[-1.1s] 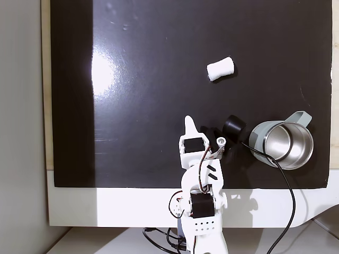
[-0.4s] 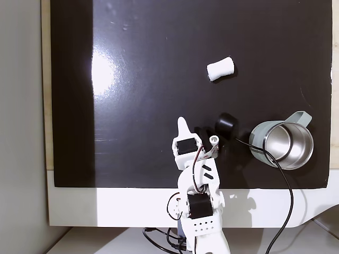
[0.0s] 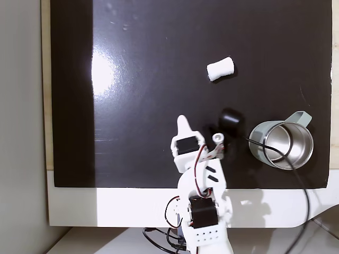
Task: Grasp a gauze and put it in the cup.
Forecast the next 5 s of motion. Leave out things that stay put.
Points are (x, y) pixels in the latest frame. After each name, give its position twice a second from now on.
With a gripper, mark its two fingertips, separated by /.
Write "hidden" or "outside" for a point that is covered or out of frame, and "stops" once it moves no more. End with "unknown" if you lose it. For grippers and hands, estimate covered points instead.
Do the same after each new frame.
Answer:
gripper: (184, 116)/(184, 116) (213, 103)/(213, 87) (221, 90)/(221, 63) (216, 90)/(216, 65) (216, 88)/(215, 65) (217, 90)/(218, 87) (230, 89)/(231, 85) (284, 112)/(286, 108) (314, 129)/(317, 127) (297, 137)/(300, 134) (286, 140)/(288, 138)

